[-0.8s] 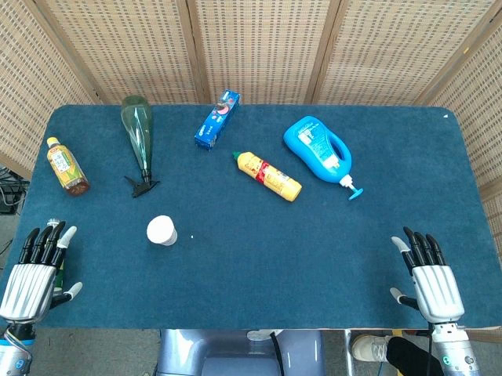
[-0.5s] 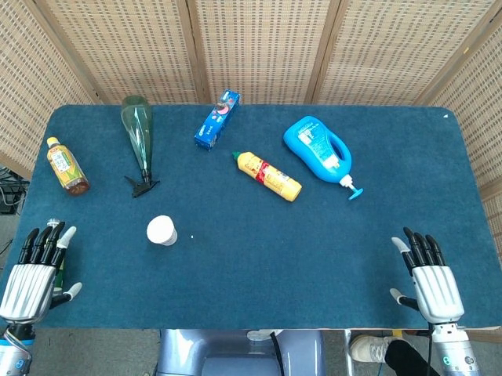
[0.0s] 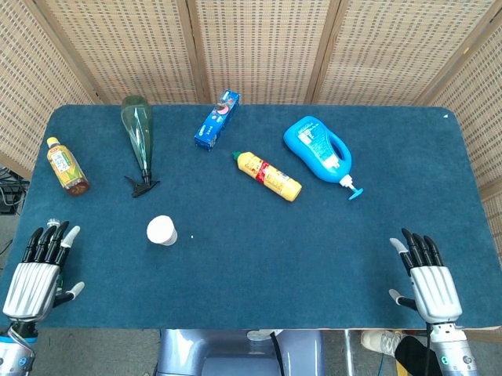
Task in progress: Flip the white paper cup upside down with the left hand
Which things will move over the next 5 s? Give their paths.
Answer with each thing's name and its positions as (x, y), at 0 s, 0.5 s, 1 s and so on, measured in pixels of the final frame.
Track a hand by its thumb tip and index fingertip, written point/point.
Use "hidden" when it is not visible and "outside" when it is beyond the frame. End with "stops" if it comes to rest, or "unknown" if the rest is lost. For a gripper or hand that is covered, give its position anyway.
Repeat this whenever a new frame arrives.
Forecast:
white paper cup: (162, 230) (162, 230) (162, 230) (162, 230) (162, 230) (169, 231) (186, 236) (196, 236) (187, 240) (184, 242) (184, 243)
left robot hand: (82, 284)/(78, 227) (111, 269)/(115, 222) (138, 256)/(148, 215) (155, 248)/(166, 209) (157, 244)/(166, 211) (163, 242)/(170, 216) (181, 245)/(186, 221) (191, 245)/(193, 222) (182, 253)/(183, 219) (178, 254)/(180, 216) (183, 256)/(187, 221)

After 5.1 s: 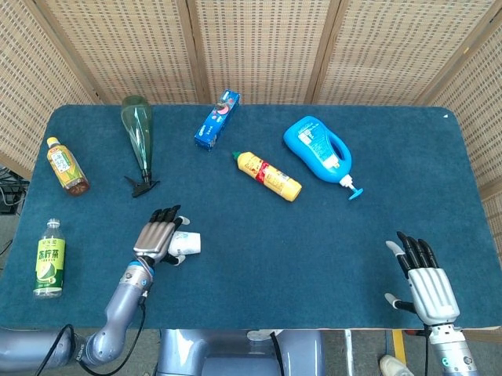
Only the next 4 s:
white paper cup: (184, 243) (184, 243) (185, 242) (193, 239) (201, 240) (200, 246) (193, 247) (188, 247) (188, 247)
left robot hand: (184, 256)/(188, 222) (192, 258)/(199, 225) (193, 254)/(199, 228) (200, 249)/(205, 226) (207, 251)/(212, 227) (206, 256)/(210, 233) (197, 260)/(200, 229) (179, 256)/(181, 209) (160, 246)/(160, 199)

